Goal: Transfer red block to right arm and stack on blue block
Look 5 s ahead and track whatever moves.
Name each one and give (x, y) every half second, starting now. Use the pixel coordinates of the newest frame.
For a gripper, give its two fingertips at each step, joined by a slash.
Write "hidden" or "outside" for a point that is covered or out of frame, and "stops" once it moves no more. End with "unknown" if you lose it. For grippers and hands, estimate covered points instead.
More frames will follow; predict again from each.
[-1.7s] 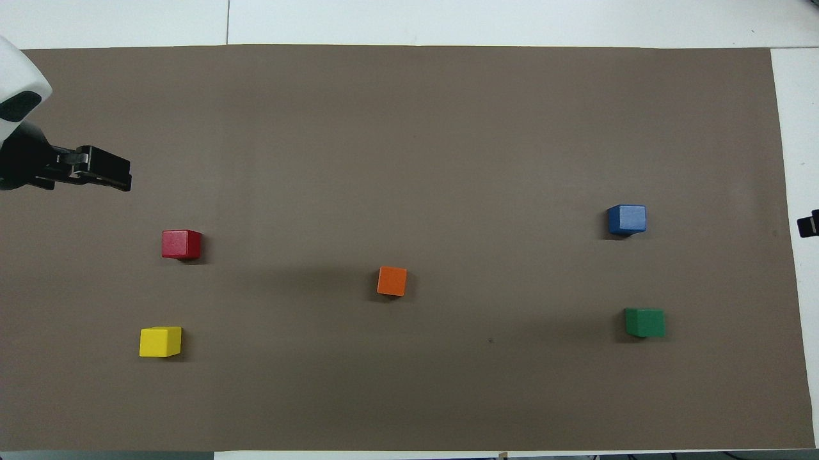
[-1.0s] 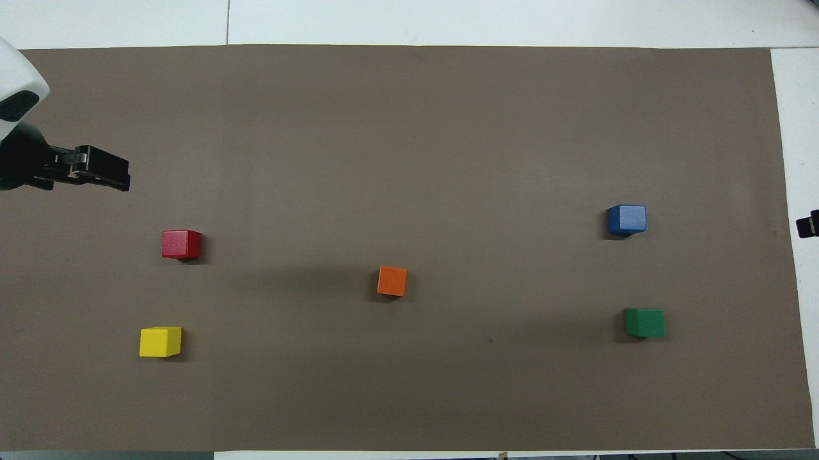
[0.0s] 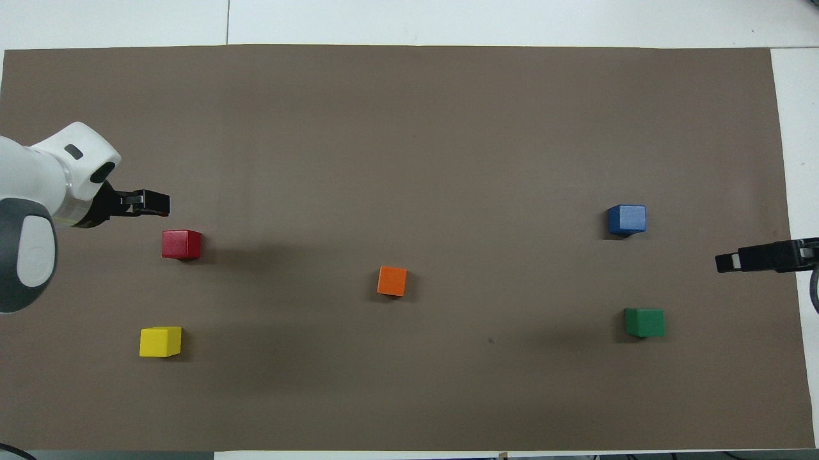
red block: (182, 244) (182, 244) (182, 244) (187, 245) (225, 255) (291, 285) (357, 302) (400, 287) (419, 308) stops
robot's left gripper: (168, 212)/(115, 216) (190, 232)/(143, 238) (196, 237)/(150, 243) (196, 244)/(170, 247) (239, 230)/(210, 242) (333, 281)/(306, 307) (385, 279)/(373, 319) (415, 270)/(419, 312) (420, 289)/(427, 330) (424, 291)/(431, 331) (419, 283)/(430, 339)
robot's right gripper: (754, 263)/(712, 265) (683, 265)/(677, 269) (625, 265)/(646, 271) (555, 283)/(598, 280) (502, 286)/(557, 278) (461, 288)/(521, 277) (441, 305)/(499, 293) (422, 304)/(475, 299) (403, 300)/(457, 298) (398, 303)/(431, 303) (396, 299)/(428, 300)

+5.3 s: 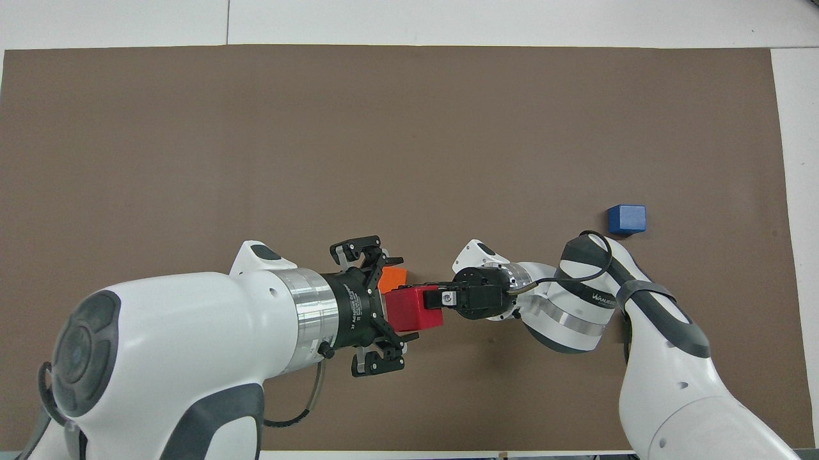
red block: (413, 308) (440, 274) (515, 268) (600, 269) (650, 254) (662, 228) (651, 219) (640, 216) stops
robot's left gripper: (394, 262)/(409, 331) (284, 208)/(285, 275) (201, 214)/(164, 263) (157, 214)/(97, 247) (132, 202)/(61, 223) (114, 181)/(42, 198) (111, 179)/(37, 196) (121, 196)/(45, 203) (107, 193)/(30, 198) (108, 190)/(32, 195) (108, 187)/(32, 192)
robot's right gripper: (394, 296)/(425, 297) (416, 264)/(439, 262) (493, 254)/(508, 250) (582, 262)/(577, 263) (658, 242)/(632, 245) (671, 217)/(639, 218) (660, 212)/(630, 210) (648, 210)/(620, 208) (652, 210)/(624, 208) (651, 210)/(623, 207) (663, 209)/(621, 204)

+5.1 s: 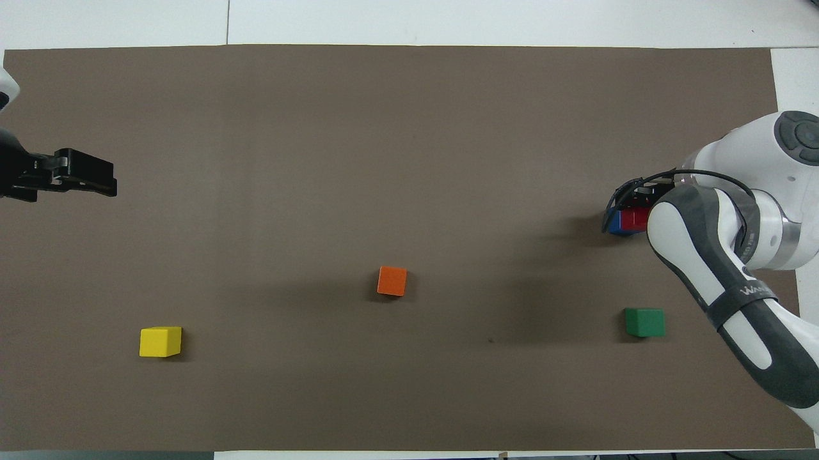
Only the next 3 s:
robot's right gripper: (663, 209)/(621, 204) (681, 193)/(632, 189) (761, 160)/(700, 167) outside/(758, 210) outside/(793, 238) outside/(786, 223) outside/(784, 239)

